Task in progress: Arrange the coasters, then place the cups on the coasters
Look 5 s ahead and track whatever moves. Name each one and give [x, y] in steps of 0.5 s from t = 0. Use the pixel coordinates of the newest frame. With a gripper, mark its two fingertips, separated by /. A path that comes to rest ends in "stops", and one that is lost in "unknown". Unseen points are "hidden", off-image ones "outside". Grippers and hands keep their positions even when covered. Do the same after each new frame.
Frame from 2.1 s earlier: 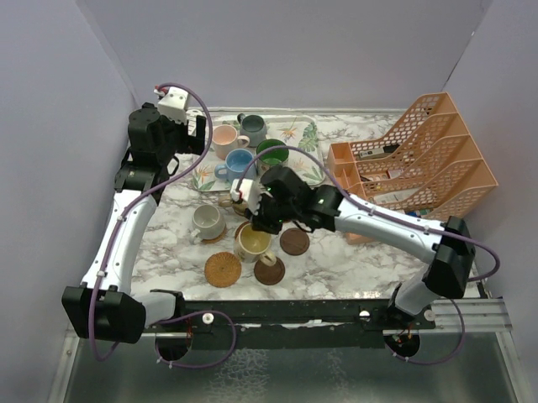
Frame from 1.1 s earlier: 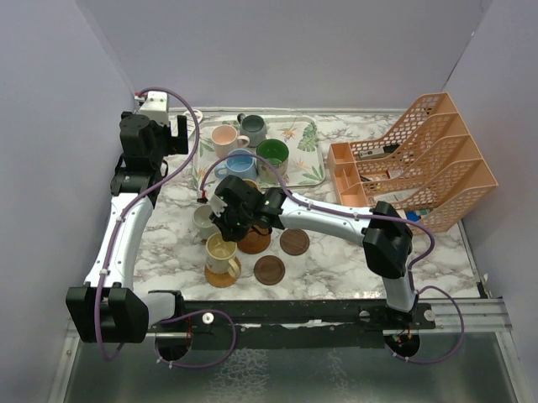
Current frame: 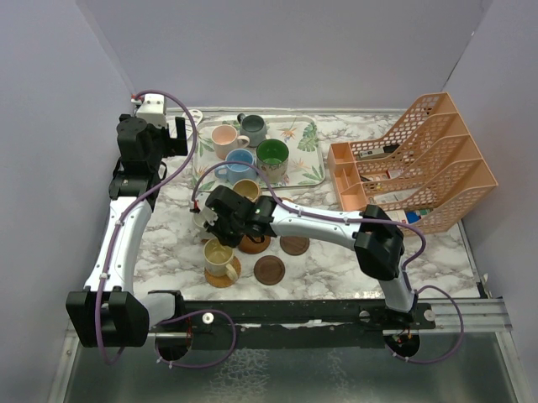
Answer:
robot's left gripper: [146, 131]/[181, 132] [145, 131]/[180, 133] [145, 131]/[180, 133] [146, 131]/[180, 133] [145, 131]/[180, 132] [145, 131]/[180, 133] [146, 131]/[181, 133] [163, 131]/[195, 138] [182, 127]/[207, 135] [203, 122]/[221, 127] [208, 131]/[219, 135]
robot's right gripper: [221, 244]/[223, 241] [221, 245]/[222, 242] [220, 250]/[222, 247] [221, 250]/[222, 247] [221, 248]/[222, 246] [221, 249]/[223, 245] [213, 244]/[217, 235] [246, 203]/[252, 192] [306, 184]/[313, 176] [315, 177]/[323, 170] [314, 179]/[321, 172]

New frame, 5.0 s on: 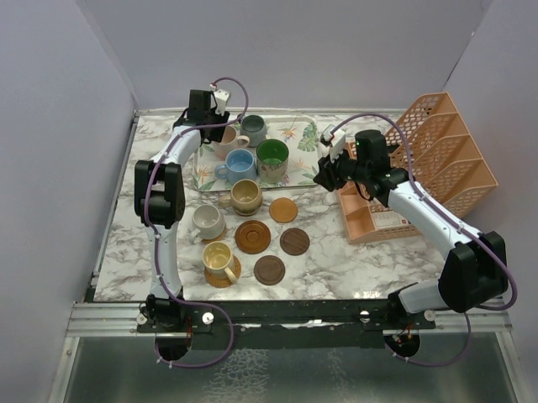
pink mug: [227, 141] [227, 141] [214, 131] [202, 111] [226, 151] [263, 177] [293, 159] [301, 157] [304, 159] [314, 163] [314, 172]
robot's left gripper: [208, 130]/[220, 135] [213, 131]/[216, 132] [200, 120]/[203, 121] [179, 97]/[183, 98] [215, 144]/[218, 146] [250, 168]/[253, 169] [282, 145]/[285, 147] [287, 146]/[290, 148] [292, 148]/[294, 149] [295, 149]/[304, 155] [246, 139]/[265, 154]
robot's right gripper: [314, 179]/[321, 171] [313, 180]/[320, 173] [314, 180]/[321, 173] [321, 174]/[329, 166] [330, 182]/[349, 165] [320, 173]/[336, 154] [305, 150]/[319, 136] [306, 153]/[317, 146] [312, 153]/[315, 151] [320, 155]/[323, 154] [320, 168]/[322, 166]

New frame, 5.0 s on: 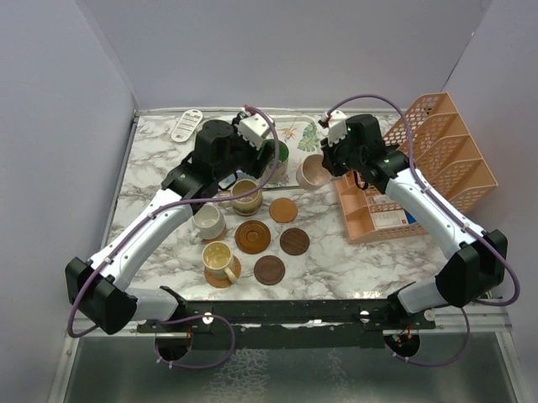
pink mug: [314, 172] [290, 237] [279, 256] [273, 257] [272, 261] [271, 262] stops
robot's left gripper: [255, 141]/[272, 156] [192, 122]/[220, 133] [171, 120]/[202, 128] [170, 120]/[202, 128] [172, 121]/[204, 131] [173, 123]/[205, 132] [173, 122]/[206, 132] [172, 122]/[205, 132] [172, 122]/[204, 132] [173, 123]/[205, 133] [191, 128]/[218, 143]
robot's right gripper: [322, 163]/[325, 162] [295, 220]/[297, 217] [282, 243]/[283, 241] [277, 244]/[279, 242] [275, 249]/[276, 246] [273, 251]/[276, 247] [271, 253]/[275, 246] [271, 255]/[274, 248] [270, 258]/[274, 251] [268, 259]/[275, 246] [267, 215]/[277, 202]

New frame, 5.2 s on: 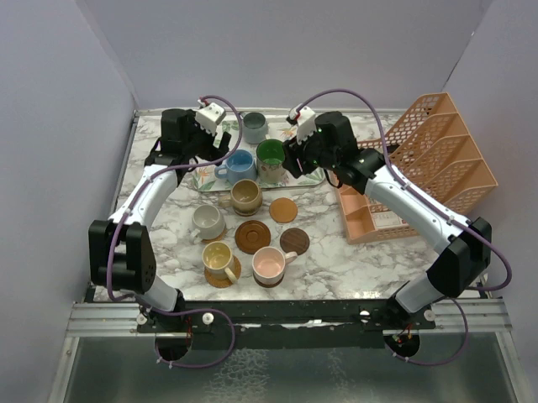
blue mug: [239, 166] [239, 166] [239, 166] [239, 166] [238, 166] [234, 157] [252, 158] [281, 171] [296, 207] [299, 223] [298, 232]
robot's left gripper: [206, 133]/[229, 148] [226, 132]/[239, 145] [237, 141]/[243, 150] [234, 151]/[240, 157] [233, 156]/[235, 158] [228, 145]/[230, 147] [231, 118]/[232, 121] [284, 151]/[284, 154] [305, 194]/[303, 196] [315, 219]/[312, 221] [313, 224]/[311, 225]
robot's right gripper: [282, 165]/[295, 155] [303, 171]/[314, 162] [312, 179]/[323, 170] [314, 180]/[324, 171] [313, 182]/[323, 172] [313, 182]/[323, 172] [324, 176]/[334, 168] [336, 168]/[348, 162] [344, 164]/[357, 158] stops

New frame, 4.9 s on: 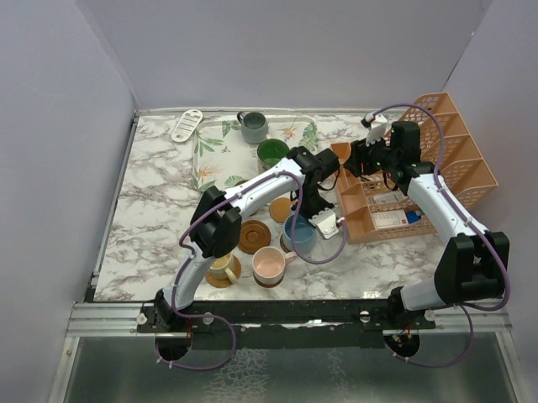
robot's left gripper: [314, 224]/[311, 226] [311, 224]/[309, 226] [309, 228]/[307, 230] [313, 231]/[310, 232] [327, 223]/[314, 232] [324, 210]/[317, 229] [308, 214]/[312, 232] [300, 219]/[304, 231] [297, 226]/[298, 231] [297, 226]/[298, 229] [296, 219]/[297, 222]

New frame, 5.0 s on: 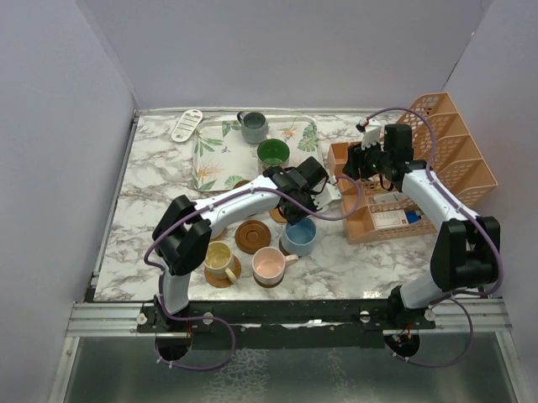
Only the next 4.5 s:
robot's left gripper: [296, 220]/[297, 222] [294, 220]/[295, 223] [294, 222]/[295, 225] [294, 223]/[295, 226] [295, 223]/[295, 226] [296, 218]/[298, 228] [294, 183]/[300, 199] [248, 116]/[263, 132] [223, 112]/[241, 118] [228, 111]/[245, 111]

